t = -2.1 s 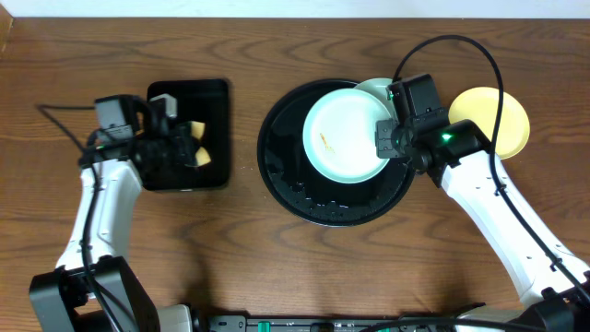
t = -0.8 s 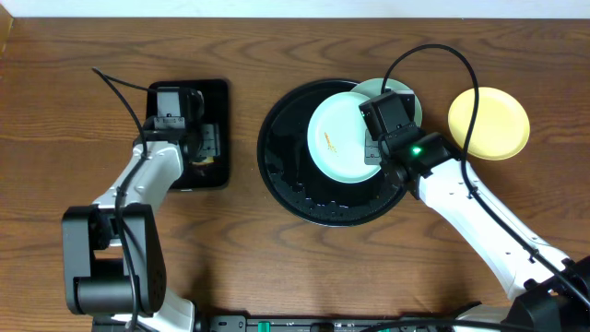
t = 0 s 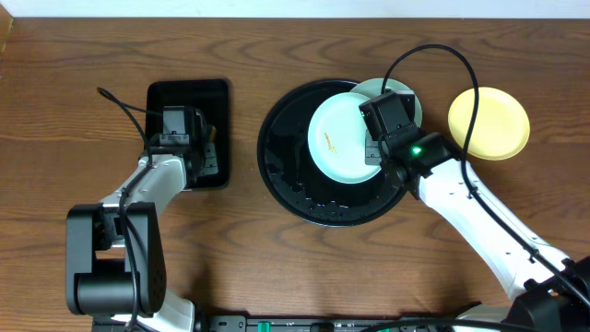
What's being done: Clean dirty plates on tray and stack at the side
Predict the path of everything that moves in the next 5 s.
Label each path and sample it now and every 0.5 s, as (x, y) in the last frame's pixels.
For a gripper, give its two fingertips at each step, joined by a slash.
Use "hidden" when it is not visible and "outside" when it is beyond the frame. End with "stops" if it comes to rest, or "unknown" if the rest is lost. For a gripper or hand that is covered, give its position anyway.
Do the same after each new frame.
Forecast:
robot's left gripper: (190, 161)/(209, 159) (182, 159)/(211, 155) (181, 138)/(212, 134) (182, 135)/(212, 131) (174, 138)/(204, 132) (189, 137)/(199, 135) (176, 142)/(208, 136) (192, 157)/(194, 156) (170, 134)/(199, 127) (177, 133)/(205, 126) (184, 132)/(199, 128)

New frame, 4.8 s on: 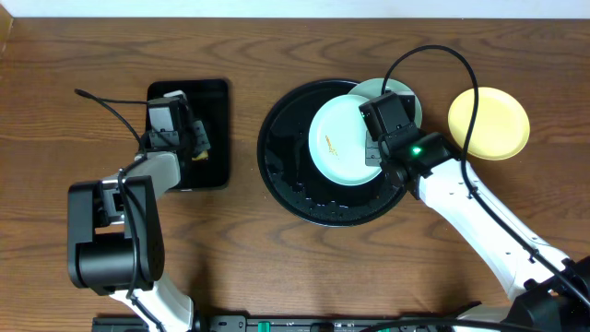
yellow and green sponge: (195, 141) (195, 141) (195, 140) (186, 123) (178, 109) (177, 103) (177, 98) (237, 105) (299, 126) (325, 159) (326, 168)
mint green plate: (348, 140) (348, 140) (348, 140) (348, 140) (348, 140) (348, 140) (348, 140) (345, 149) (340, 159) stops
robot's left gripper: (190, 130)/(193, 129) (181, 137)/(208, 130) (190, 139)/(198, 137) (176, 115)/(179, 115) (167, 111)/(169, 110) (173, 116)/(175, 115) (173, 100)/(176, 99) (217, 91)/(220, 91) (299, 128)/(301, 128) (322, 158)/(324, 159) (322, 164)/(324, 165)
robot's right gripper: (391, 139)/(391, 139) (391, 139)/(391, 139) (391, 139)/(391, 139) (391, 139)/(391, 139) (391, 139)/(391, 139) (391, 139)/(391, 139) (391, 139)/(391, 139) (392, 149)/(392, 149) (378, 163)/(378, 163) stops

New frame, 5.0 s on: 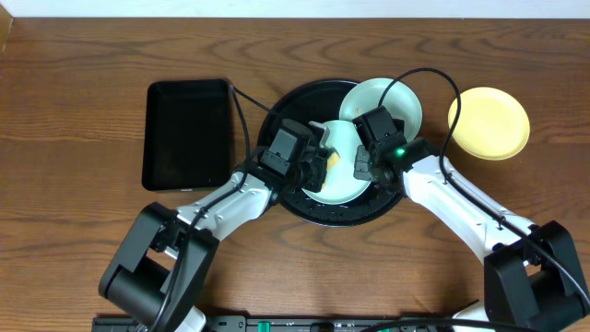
yellow and green sponge: (326, 168) (325, 172) (324, 169) (321, 167) (320, 163) (319, 153) (318, 144) (310, 100) (226, 109) (195, 139) (193, 147)
mint green plate: (336, 162) (336, 162) (336, 162) (336, 162) (336, 162) (336, 160) (334, 160) (334, 162) (345, 132) (340, 107) (333, 105)
robot's left gripper: (322, 164)/(324, 165) (322, 170)/(324, 170) (318, 167)/(320, 167) (315, 164)/(317, 165) (314, 162)/(316, 163) (315, 150)/(317, 151) (313, 136)/(315, 137) (313, 93)/(315, 93) (210, 108)/(212, 107) (187, 142)/(189, 141) (190, 145)/(192, 144)
robot's right gripper: (375, 164)/(375, 164) (374, 164)/(374, 164) (374, 163)/(374, 163) (374, 163)/(374, 163) (374, 163)/(374, 163) (375, 163)/(375, 163) (374, 163)/(374, 163) (375, 162)/(375, 162) (389, 123)/(389, 123) (377, 114)/(377, 114) (384, 106)/(384, 106)

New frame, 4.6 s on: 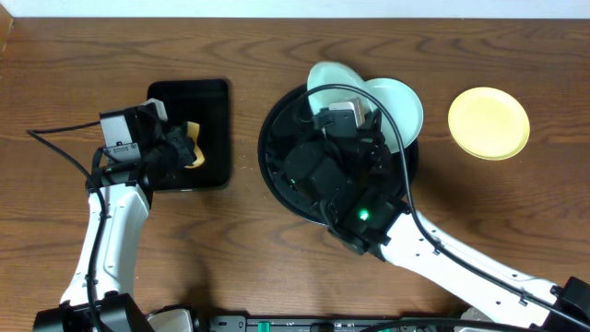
yellow and green sponge: (192, 145) (193, 148) (195, 150) (195, 150) (195, 150) (195, 151) (195, 152) (195, 154) (195, 154) (195, 154) (206, 151)
mint green plate: (338, 102) (331, 106) (324, 110) (431, 88) (498, 102) (486, 121) stops
mint green plate: (382, 116) (382, 116) (382, 116) (382, 116) (382, 116) (382, 116) (382, 116) (381, 117) (380, 119) (379, 122) (376, 128)
robot's right gripper: (379, 111)/(379, 111) (383, 106)/(383, 106) (363, 109)/(363, 109) (483, 97)/(483, 97) (537, 123)/(537, 123) (500, 114)/(524, 129) (426, 93)/(454, 93) (408, 112)/(428, 110) (418, 115)/(430, 114) (420, 117)/(420, 117) (414, 132)/(414, 132)

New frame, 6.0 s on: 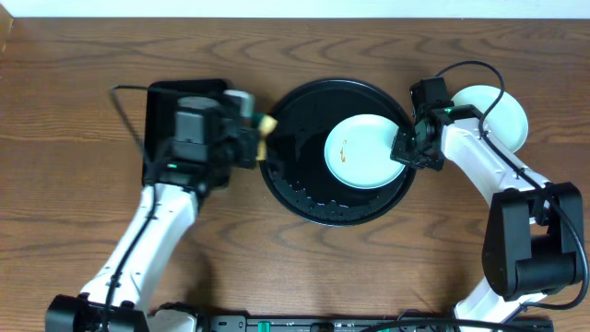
yellow and green sponge: (262, 136) (334, 150) (344, 157) (345, 156) (342, 157) (342, 157) (344, 158) (343, 157) (341, 152) (339, 148) (337, 145)
robot's left gripper: (263, 132)/(265, 133) (329, 144)/(331, 145) (339, 153)/(341, 154) (341, 150)/(343, 151) (338, 153)/(340, 154) (339, 154)/(341, 155) (339, 155)/(341, 156) (338, 153)/(340, 154) (337, 146)/(339, 147) (334, 145)/(336, 146) (333, 139)/(335, 140)
robot's right gripper: (406, 157)/(406, 157) (394, 154)/(394, 154) stops

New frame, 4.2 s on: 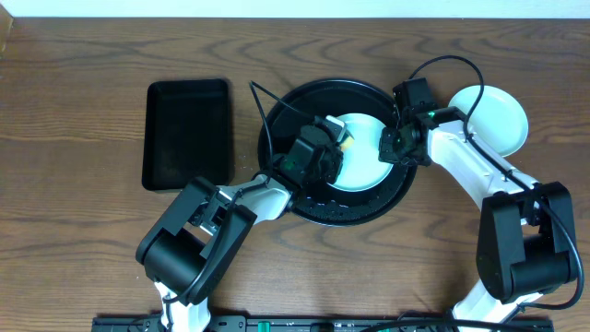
yellow and green sponge: (340, 150) (338, 147) (336, 143) (338, 136) (342, 110) (301, 93) (185, 122) (180, 148) stops
mint green plate: (355, 152) (355, 152) (354, 152) (354, 152) (354, 151) (355, 139) (361, 107) (379, 102) (404, 112) (407, 111) (402, 116)
robot's left gripper: (336, 145)/(338, 146) (334, 145)/(336, 146) (330, 137)/(332, 138) (333, 129)/(335, 130) (351, 97)/(353, 98) (279, 72)/(282, 73) (178, 120)/(180, 119) (173, 135)/(201, 125) stops
robot's right gripper: (393, 154)/(393, 154) (393, 154)/(393, 154) (393, 154)/(393, 154) (393, 154)/(393, 154) (393, 154)/(393, 154) (393, 152)/(393, 152) (410, 93)/(410, 93) (411, 81)/(411, 81) (406, 88)/(419, 83) (425, 94)/(442, 92) (377, 129)/(384, 127)

